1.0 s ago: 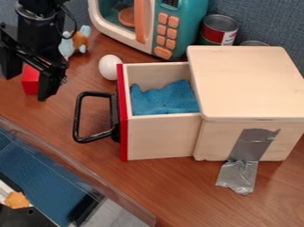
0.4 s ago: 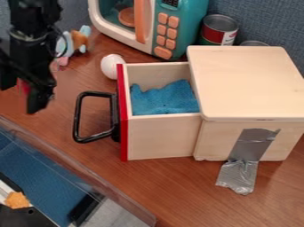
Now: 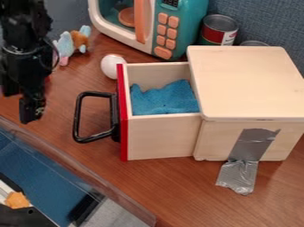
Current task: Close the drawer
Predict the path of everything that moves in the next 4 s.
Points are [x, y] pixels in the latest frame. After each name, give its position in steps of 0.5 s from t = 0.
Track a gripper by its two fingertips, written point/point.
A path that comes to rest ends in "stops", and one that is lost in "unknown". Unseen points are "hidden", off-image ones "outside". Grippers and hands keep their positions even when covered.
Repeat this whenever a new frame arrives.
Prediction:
wooden drawer with red front: [153, 112] [153, 112] [153, 112] [156, 112] [173, 111] [190, 110] [218, 109] [225, 108] [227, 108]
black robot gripper: [29, 121]/[9, 94] [36, 127]/[37, 98] [42, 133]/[48, 103] [58, 138]/[64, 109] [79, 137]/[84, 108] [99, 135]/[104, 106] [129, 127]/[128, 102] [138, 121]/[130, 96] [92, 106]/[74, 82]

